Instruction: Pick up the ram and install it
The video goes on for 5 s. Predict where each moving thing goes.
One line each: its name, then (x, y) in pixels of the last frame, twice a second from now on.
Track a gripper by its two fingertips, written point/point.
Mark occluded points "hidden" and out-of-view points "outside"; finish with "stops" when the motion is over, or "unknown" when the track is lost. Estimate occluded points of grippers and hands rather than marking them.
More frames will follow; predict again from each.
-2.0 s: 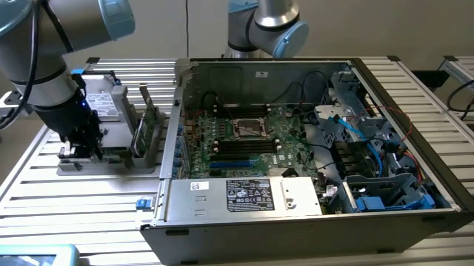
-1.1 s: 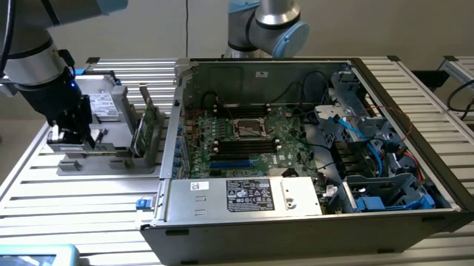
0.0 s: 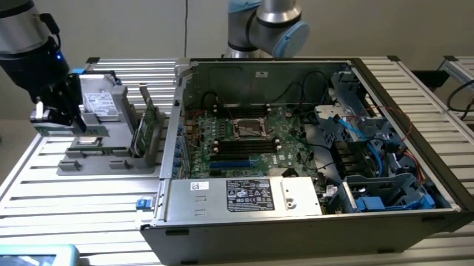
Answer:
green RAM stick: (71, 131) (72, 123) (75, 115) (81, 107) (88, 100) (96, 92) (105, 88) (116, 87) (129, 86) (142, 85) (156, 85)
gripper: (81, 130)/(80, 132) (81, 122)/(80, 123) (86, 115)/(85, 116) (92, 107)/(91, 108) (98, 99)/(98, 100) (107, 91)/(106, 93) (117, 88)/(116, 89) (127, 86)/(127, 88) (140, 86)/(140, 87) (154, 86)/(154, 87) (168, 85)/(168, 87)

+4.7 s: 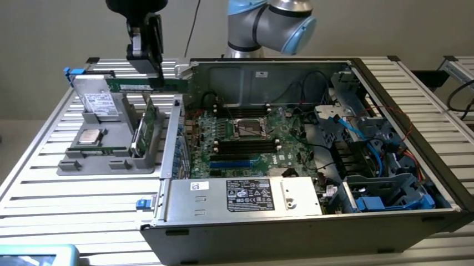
green RAM stick: (147, 85) (161, 85) (175, 85) (189, 85) (202, 84) (215, 84) (224, 84) (230, 84) (236, 84) (240, 83) (241, 80)
gripper: (160, 86)/(159, 87) (173, 85)/(173, 87) (187, 85)/(187, 86) (200, 85)/(200, 86) (214, 85)/(214, 86) (226, 84)/(227, 86) (239, 84)/(239, 86) (246, 84)/(247, 85) (247, 84)/(247, 85) (251, 83)/(251, 85) (250, 79)/(250, 80)

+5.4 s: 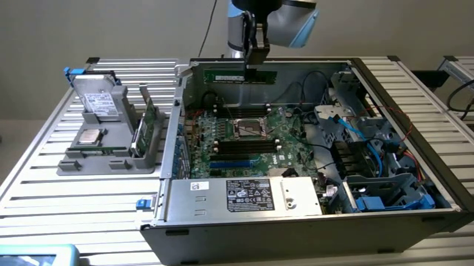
green RAM stick: (240, 77) (241, 78) (243, 79) (245, 80) (246, 81) (247, 81) (249, 82) (250, 84) (251, 86) (251, 89) (250, 91)
gripper: (249, 77)/(249, 78) (250, 77)/(251, 78) (251, 79)/(252, 80) (253, 80)/(253, 81) (255, 81)/(255, 82) (255, 81)/(256, 82) (257, 81)/(257, 82) (258, 83)/(258, 84) (259, 85)/(259, 87) (258, 87)/(258, 88) (258, 91)/(258, 92)

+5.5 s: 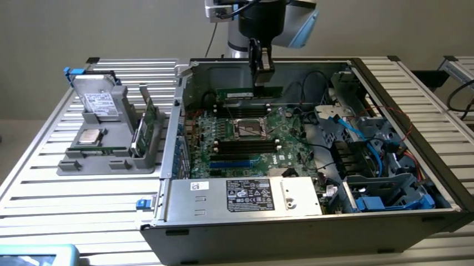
green RAM stick: (250, 94) (249, 96) (249, 98) (249, 100) (249, 103) (249, 105) (249, 107) (250, 109) (250, 111) (250, 114) (250, 116)
gripper: (257, 92)/(258, 93) (257, 95)/(257, 96) (257, 98)/(257, 99) (257, 100)/(257, 101) (257, 103)/(257, 104) (257, 105)/(257, 107) (257, 107)/(257, 108) (257, 108)/(258, 109) (257, 110)/(257, 112) (257, 113)/(257, 115) (257, 116)/(257, 117)

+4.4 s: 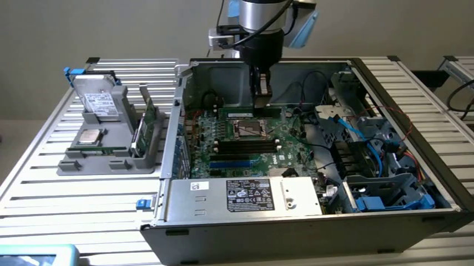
green RAM stick: (250, 113) (250, 116) (250, 118) (250, 121) (249, 122) (249, 123) (249, 125) (249, 126) (249, 127) stops
gripper: (257, 113)/(257, 114) (257, 115)/(257, 117) (257, 118)/(257, 119) (257, 120)/(257, 122) (257, 122)/(257, 123) (256, 122)/(257, 123) (256, 123)/(257, 124) (256, 125)/(256, 126) (255, 127)/(256, 129) stops

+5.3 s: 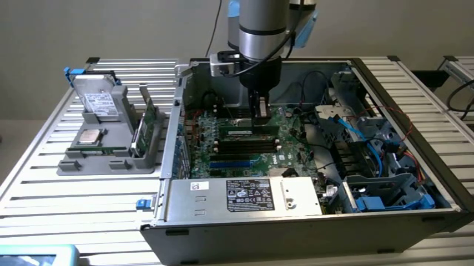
green RAM stick: (249, 131) (249, 133) (249, 134) (249, 136) (249, 138) (249, 139) stops
gripper: (256, 130)/(256, 131) (256, 132)/(256, 133) (256, 133)/(256, 134) (256, 135)/(256, 136) (255, 137)/(256, 138) (255, 138)/(256, 139) stops

